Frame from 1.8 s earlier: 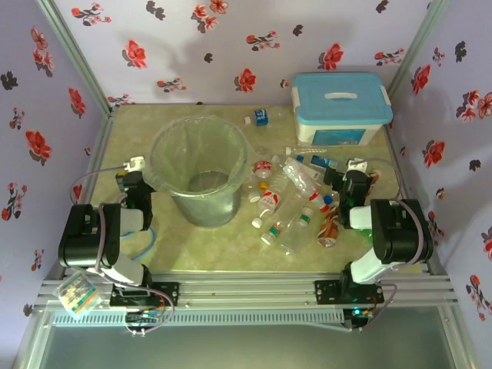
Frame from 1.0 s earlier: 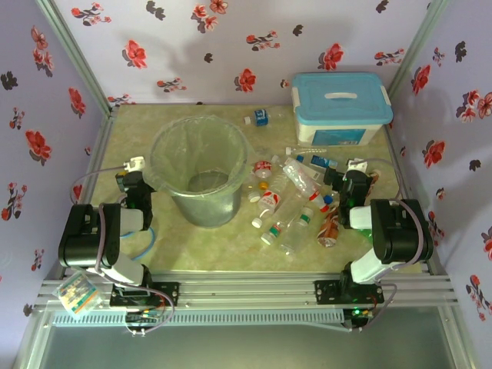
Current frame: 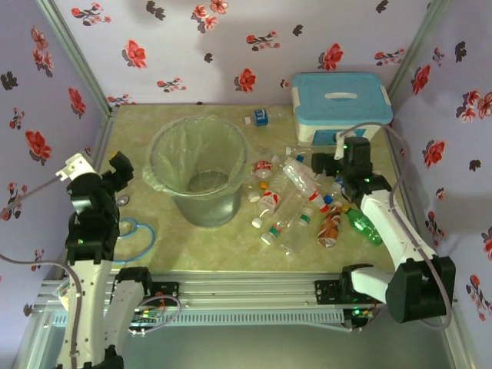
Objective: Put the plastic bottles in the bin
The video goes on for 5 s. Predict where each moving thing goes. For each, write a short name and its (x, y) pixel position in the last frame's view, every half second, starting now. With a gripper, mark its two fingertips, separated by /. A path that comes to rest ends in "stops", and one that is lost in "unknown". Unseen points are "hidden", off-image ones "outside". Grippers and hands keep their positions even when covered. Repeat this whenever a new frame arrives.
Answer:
clear bottle with red cap: (303, 181) (303, 181) (304, 184) (304, 178) (304, 138) (293, 117) (282, 113) (264, 121) (237, 135) (210, 148) (216, 170)
robot's left gripper: (86, 174)/(115, 155) (135, 170)/(158, 156) (141, 170)/(163, 156) (141, 161)/(163, 148) (209, 117)/(236, 120) (264, 127)/(287, 137) (280, 123)/(293, 129) (269, 116)/(278, 119) (212, 118)/(222, 120) (198, 151)/(209, 154) (193, 161)/(212, 167)
robot's right gripper: (318, 157)/(344, 157) (292, 180)/(314, 174) (287, 173)/(303, 168) (290, 165)/(300, 161) (300, 115)/(311, 114) (294, 91)/(300, 92) (285, 90)/(289, 91) (279, 92)/(289, 97) (304, 110)/(322, 115) (319, 139)/(341, 147) (321, 149)/(345, 158)

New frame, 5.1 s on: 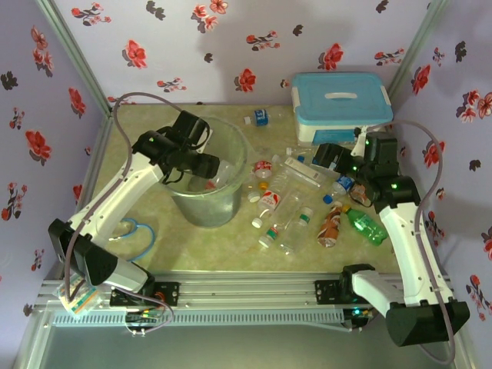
brown coffee bottle: (364, 187) (364, 187) (364, 187) (364, 187) (363, 188) (364, 188) (365, 188) (363, 184) (351, 165) (334, 145) (295, 127)
robot's left gripper: (193, 161)/(212, 167) (192, 159)/(212, 165) (189, 153)/(211, 159) (189, 150)/(212, 156) (190, 149)/(212, 155) (191, 146)/(214, 152) (191, 146)/(214, 152) (193, 146)/(216, 151) (196, 142)/(219, 148) (230, 138)/(251, 145) (266, 146)/(286, 154)
robot's right gripper: (321, 151)/(346, 160) (329, 163)/(354, 173) (344, 177)/(367, 190) (363, 179)/(379, 195) (359, 178)/(371, 191) (372, 165)/(384, 177) (364, 178)/(376, 190) (363, 181)/(373, 191) (368, 163)/(377, 173) (325, 136)/(331, 143) (290, 122)/(292, 127)

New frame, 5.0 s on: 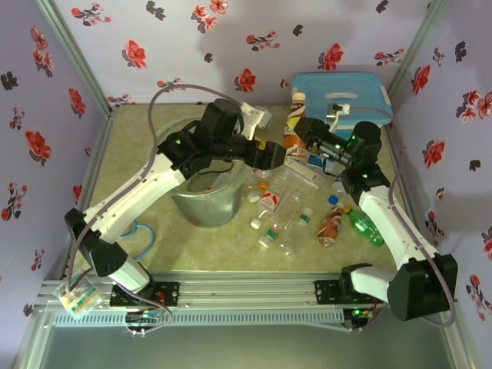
brown coffee bottle: (295, 127) (288, 123) (281, 121) (276, 120) (230, 108) (213, 132) (212, 169) (216, 180) stops
robot's left gripper: (266, 146)/(286, 154) (279, 144)/(296, 150) (281, 142)/(294, 147) (275, 140)/(287, 143) (236, 127)/(249, 129) (205, 156)/(220, 160) (198, 172)/(218, 179) (198, 166)/(220, 172) (195, 162)/(217, 167) (193, 161)/(216, 166) (191, 157)/(215, 161)
robot's right gripper: (290, 122)/(293, 127) (279, 119)/(280, 124) (278, 117)/(279, 123) (285, 113)/(290, 122) (325, 131)/(345, 141) (355, 175)/(377, 189) (361, 194)/(380, 215) (362, 205)/(379, 232) (366, 210)/(371, 240) (368, 214)/(368, 242) (369, 215)/(369, 234)

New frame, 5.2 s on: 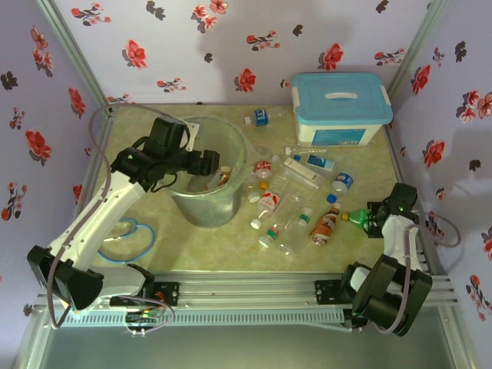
green bottle with yellow cap: (371, 218) (372, 190) (353, 146) (298, 120) (267, 122) (263, 123) (256, 122) (246, 120) (203, 144) (207, 168) (204, 175)
robot's left gripper: (191, 155)/(215, 159) (189, 146)/(214, 151) (202, 140)/(226, 144) (234, 137)/(255, 141) (251, 135)/(267, 139) (256, 135)/(268, 137) (256, 133)/(267, 136) (240, 131)/(251, 132) (196, 155)/(212, 155) (198, 179)/(214, 180) (200, 183)/(219, 184)
robot's right gripper: (372, 211)/(372, 228) (375, 183)/(376, 198) (353, 134)/(359, 146) (289, 114)/(295, 118) (262, 118)/(267, 121) (257, 120)/(261, 123) (256, 116)/(263, 120) (290, 99)/(300, 109) (318, 125)/(334, 138) (328, 138)/(345, 152) (328, 141)/(345, 155)

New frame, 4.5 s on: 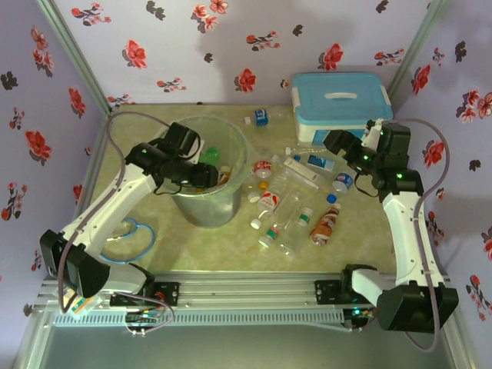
green bottle with yellow cap: (207, 168) (204, 175) (200, 182) (198, 185) stops
Pepsi bottle with blue cap: (343, 181) (343, 181) (343, 181) (343, 181) (343, 181) (344, 183) (347, 185) (343, 179) (338, 172) (323, 156) (298, 138)
robot's left gripper: (198, 179)/(214, 180) (200, 183)/(219, 184) (199, 182)/(220, 184) (200, 176)/(222, 178) (187, 165)/(213, 166) (188, 160)/(215, 160) (193, 158)/(220, 157) (197, 157)/(224, 155) (205, 145)/(232, 145) (253, 130)/(278, 139) (274, 143)/(298, 152)
robot's right gripper: (328, 138)/(345, 152) (328, 141)/(345, 155) (330, 146)/(349, 161) (348, 165)/(369, 182) (347, 166)/(366, 184) (340, 169)/(356, 188) (345, 175)/(356, 189) (353, 172)/(361, 183) (351, 164)/(359, 176) (325, 141)/(332, 152) (302, 118)/(306, 127)

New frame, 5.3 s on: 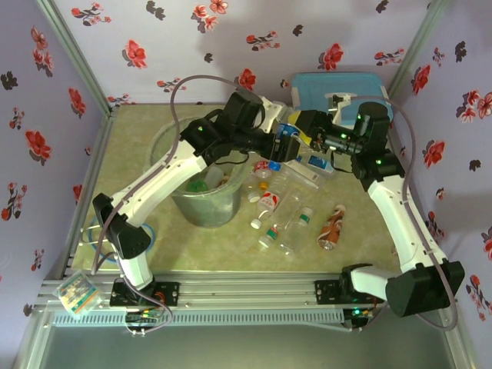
Pepsi bottle with blue cap: (287, 135) (286, 134) (257, 129) (204, 139) (205, 167) (210, 175) (214, 182) stops
brown coffee bottle: (332, 228) (334, 229) (334, 229) (334, 229) (334, 229) (334, 229) (334, 229) (334, 229) (334, 228) (332, 201) (312, 165)
robot's left gripper: (279, 143)/(298, 149) (283, 143)/(296, 148) (258, 132)/(272, 136) (197, 154)/(211, 155) (197, 176)/(216, 177) (196, 176)/(220, 176) (193, 161)/(220, 163) (191, 153)/(218, 155) (193, 153)/(219, 155) (210, 150)/(236, 154) (256, 136)/(281, 146)
robot's right gripper: (291, 119)/(295, 128) (290, 117)/(295, 129) (305, 123)/(318, 137) (330, 165)/(356, 180) (339, 204)/(366, 219) (335, 210)/(357, 226) (332, 207)/(347, 218) (333, 210)/(344, 218) (335, 212)/(343, 218) (335, 179)/(342, 185) (319, 134)/(324, 138)

